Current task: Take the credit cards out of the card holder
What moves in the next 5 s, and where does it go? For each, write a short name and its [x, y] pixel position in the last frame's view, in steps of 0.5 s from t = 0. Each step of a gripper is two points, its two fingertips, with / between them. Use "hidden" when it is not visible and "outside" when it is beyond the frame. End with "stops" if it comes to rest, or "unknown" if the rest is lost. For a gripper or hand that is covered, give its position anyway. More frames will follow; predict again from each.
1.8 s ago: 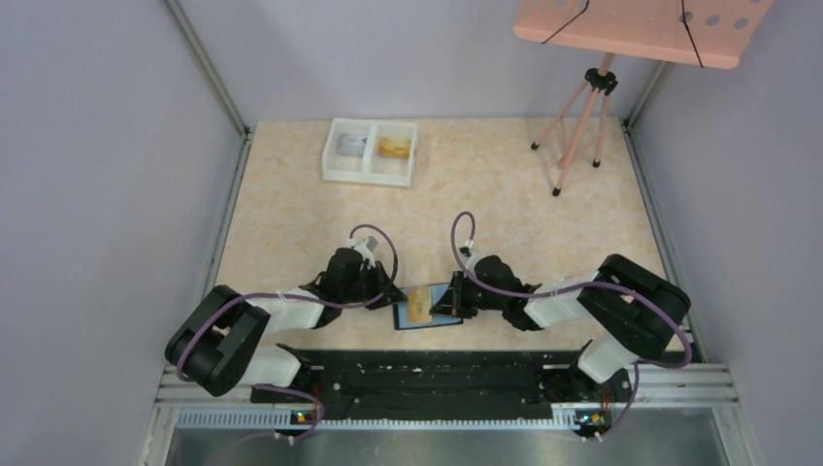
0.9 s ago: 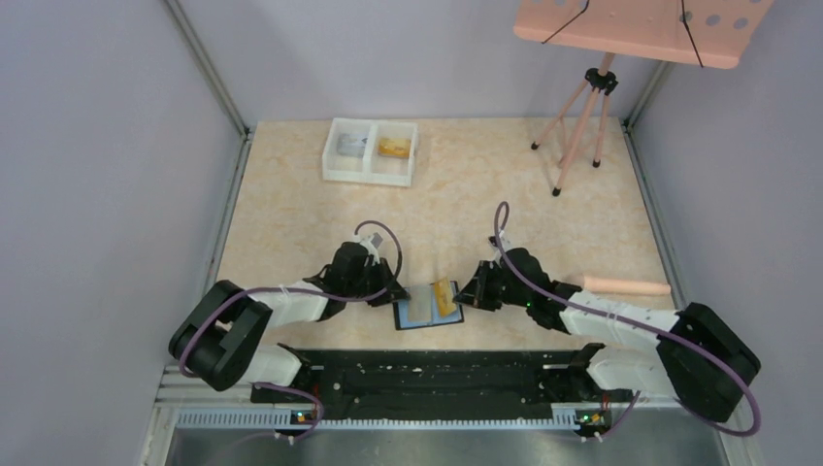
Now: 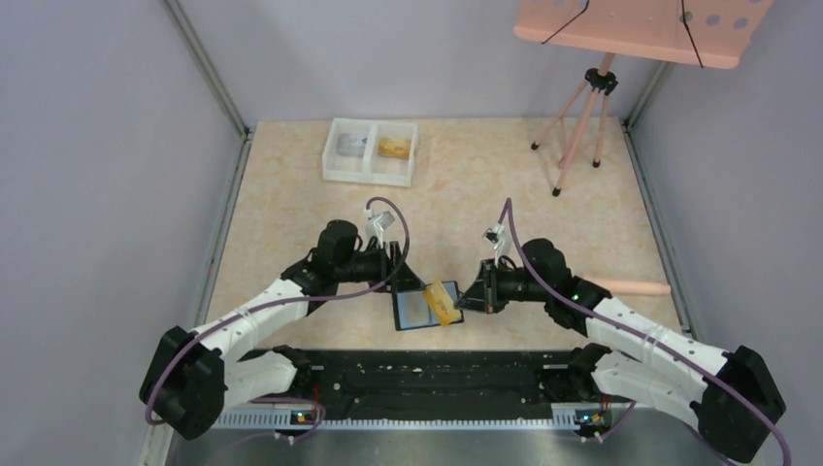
gold credit card: [441, 303] [436, 299] [434, 291] [409, 238] [380, 159] [390, 132] [394, 140] [395, 143] stops
robot's left gripper: [416, 286]/[426, 286] [424, 288]/[425, 288] [426, 283]/[426, 283] [387, 222]/[387, 222] [365, 151]/[365, 151] [382, 127]/[382, 127] stops
robot's right gripper: [455, 304]/[455, 304] [450, 304]/[450, 304] [453, 299]/[462, 295] [458, 293]/[476, 286] [455, 294]/[475, 288] [446, 285]/[467, 280] stops

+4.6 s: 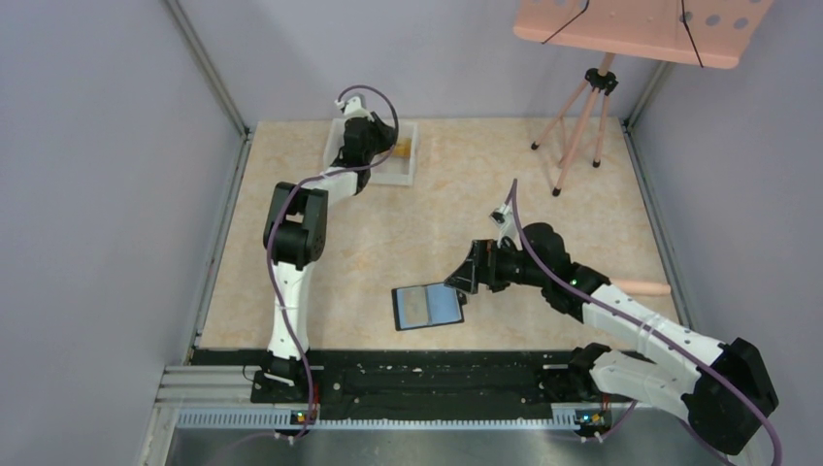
robot's left gripper: [389, 129]/[392, 127] [380, 131]/[387, 128] [348, 211]/[379, 202] [302, 253]/[337, 242] [294, 257]/[329, 244] [302, 259]/[335, 247] [331, 277]/[356, 267] [356, 292]/[373, 283] [368, 295]/[381, 289] stops
robot's right gripper: [446, 281]/[468, 277] [445, 282]/[466, 283] [440, 290]/[463, 292] [409, 302]/[437, 298] [402, 310]/[431, 304] [403, 310]/[430, 304] [407, 309]/[429, 304] [410, 308]/[428, 305] [413, 308]/[428, 306] [417, 308]/[432, 307] [435, 305]/[451, 304]

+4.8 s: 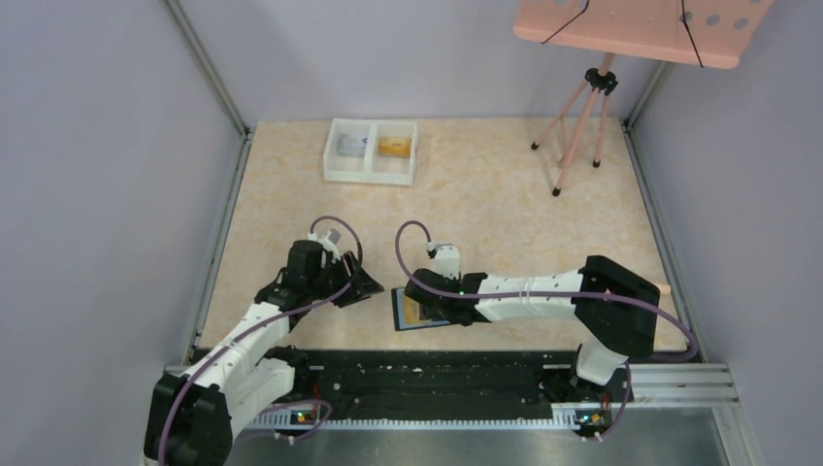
gold credit card: [414, 306] [414, 306] [414, 306] [414, 306] [414, 306] [414, 306] [416, 306] [423, 305] [436, 302] [445, 299] [433, 307]
robot's left gripper: [371, 295]/[383, 289] [373, 297]/[385, 291] [384, 297]/[392, 293] [402, 306]/[402, 306] [400, 308]/[400, 308] [400, 308]/[400, 308] [400, 308]/[400, 308] [401, 308]/[401, 308] [398, 309]/[400, 308] [398, 288]/[412, 285] [411, 280]/[422, 282]
robot's right gripper: [425, 308]/[440, 307] [452, 297]/[468, 298] [437, 302]/[443, 302] [430, 310]/[435, 310] [425, 315]/[428, 315] [423, 315]/[426, 314] [425, 314]/[425, 314] [436, 311]/[436, 311] [449, 307]/[449, 307] [456, 305]/[456, 305] [448, 314]/[448, 314]

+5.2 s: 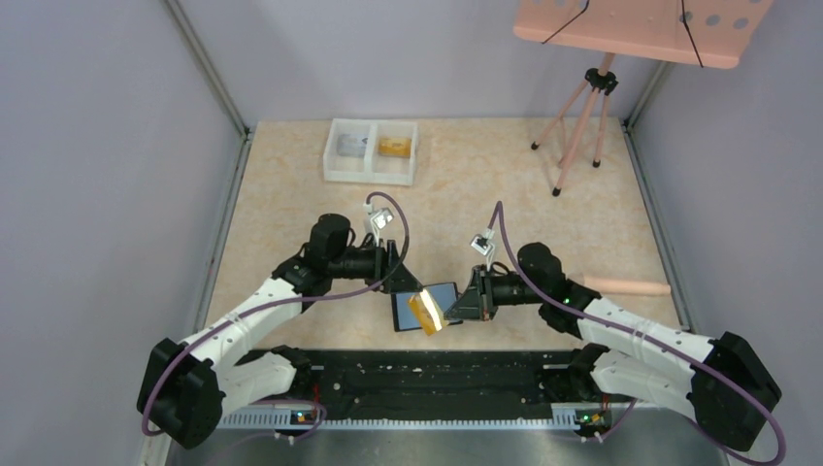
gold credit card: [427, 312] [425, 311] [424, 309] [420, 298] [400, 261] [374, 187] [383, 142] [394, 139] stops
robot's left gripper: [414, 285]/[423, 287] [418, 288]/[423, 290] [422, 290]/[422, 290] [422, 285]/[422, 285] [402, 255]/[402, 255] [359, 175]/[359, 175] [374, 117]/[374, 117] [386, 124]/[386, 124] stops
robot's right gripper: [444, 315]/[444, 315] [444, 313]/[444, 313] [443, 312]/[443, 312] [447, 301]/[453, 297] [450, 295]/[465, 288] [449, 300]/[467, 293] [440, 288]/[460, 283] [439, 278]/[461, 275] [443, 274]/[466, 272] [447, 268]/[470, 267] [451, 266]/[474, 265]

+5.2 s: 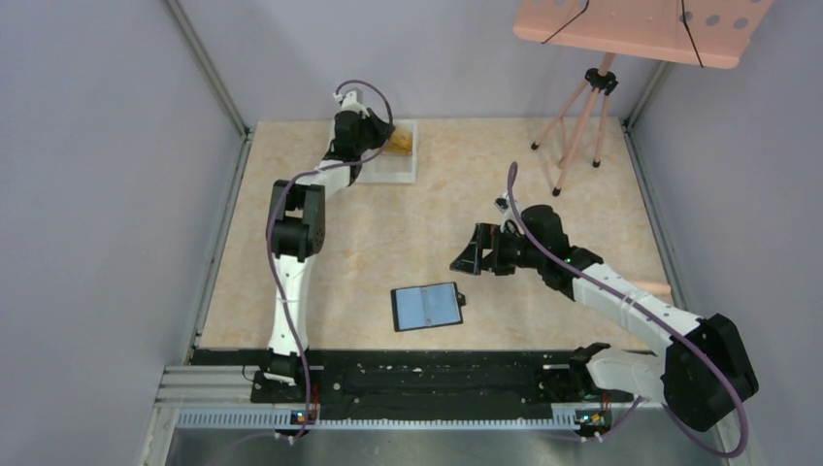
robot's left gripper: [392, 125]/[392, 125] [390, 121]/[393, 120] [391, 130]/[395, 128] [397, 142]/[397, 142] [395, 152]/[395, 152] [399, 151]/[399, 151] [396, 158]/[396, 158] [394, 161]/[394, 161] [389, 168]/[389, 168] [393, 164]/[393, 164] [396, 159]/[396, 159]

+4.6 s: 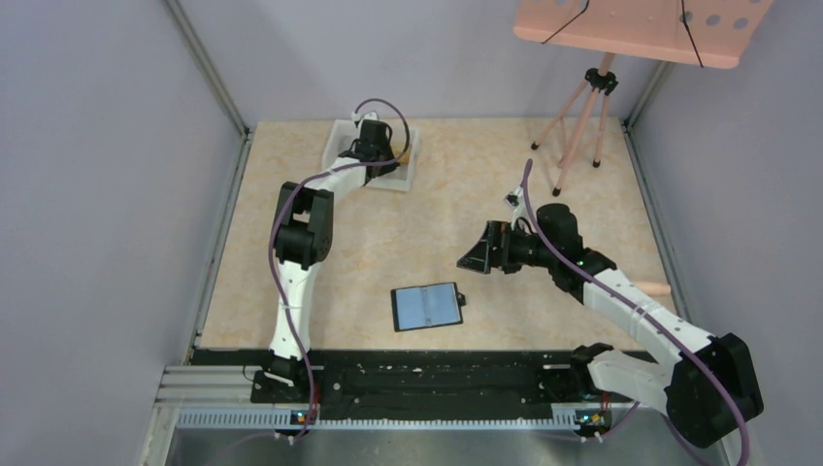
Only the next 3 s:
robot's left gripper: [393, 164]/[393, 164] [397, 158]/[397, 158] [398, 157]/[398, 157] [401, 155]/[401, 155] [384, 114]/[392, 112] [358, 175]/[389, 174] [350, 213]/[380, 219]
robot's right gripper: [459, 262]/[479, 261] [459, 261]/[480, 260] [460, 261]/[480, 260] [461, 262]/[481, 261] [469, 263]/[494, 261] [498, 228]/[530, 229] [505, 235]/[536, 239]

